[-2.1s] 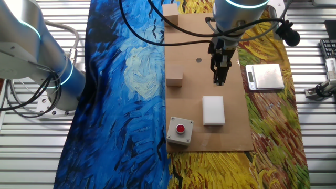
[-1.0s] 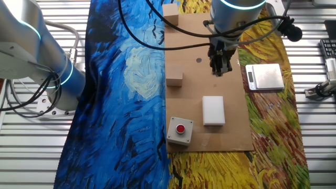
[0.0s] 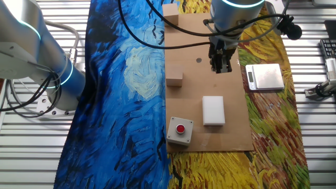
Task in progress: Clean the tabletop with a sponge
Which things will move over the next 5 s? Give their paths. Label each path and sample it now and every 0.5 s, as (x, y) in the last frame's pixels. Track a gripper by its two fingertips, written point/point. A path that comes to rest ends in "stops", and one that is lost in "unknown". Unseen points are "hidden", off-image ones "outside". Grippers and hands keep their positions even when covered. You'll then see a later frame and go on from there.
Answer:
gripper: (214, 69)/(214, 69) (215, 69)/(215, 69) (217, 68)/(217, 68) (217, 68)/(217, 68) (217, 81)/(217, 81) (222, 95)/(222, 95) (217, 98)/(217, 98) (213, 104)/(213, 104) stops

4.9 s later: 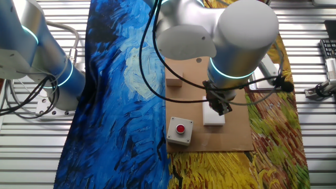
gripper: (213, 106)/(213, 106) (213, 106)/(213, 106) (213, 106)/(213, 106) (213, 105)/(213, 105) (213, 105)/(213, 105) (212, 105)/(212, 105) (213, 106)/(213, 106) (213, 105)/(213, 105) (212, 106)/(213, 106) (205, 106)/(221, 105) (207, 107)/(224, 106)

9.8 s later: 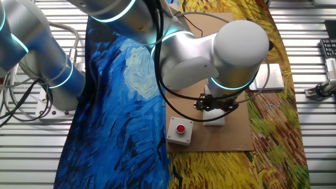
white sponge: (214, 110) (214, 110) (214, 110) (214, 110) (215, 110) (218, 110) (222, 109) (226, 109) (230, 110) (233, 111) (234, 115)
gripper: (203, 110)/(225, 110) (204, 110)/(224, 110) (207, 110)/(220, 111) (211, 110)/(217, 110) (212, 110)/(217, 110) (218, 108)/(223, 109) (221, 107)/(226, 109) (224, 109)/(228, 112) (230, 108)/(234, 112) (232, 110)/(235, 114) (231, 116)/(233, 121)

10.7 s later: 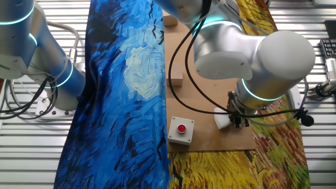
white sponge: (233, 115) (233, 114) (233, 113) (233, 111) (233, 110) (233, 108) (233, 105) (233, 103) (233, 100) (234, 97) (234, 96)
gripper: (231, 115)/(232, 120) (231, 113)/(232, 118) (231, 113)/(232, 117) (231, 111)/(232, 116) (232, 109)/(232, 113) (231, 107)/(232, 112) (232, 105)/(233, 109) (232, 103)/(232, 107) (232, 100)/(233, 104) (232, 97)/(233, 101) (232, 95)/(233, 100)

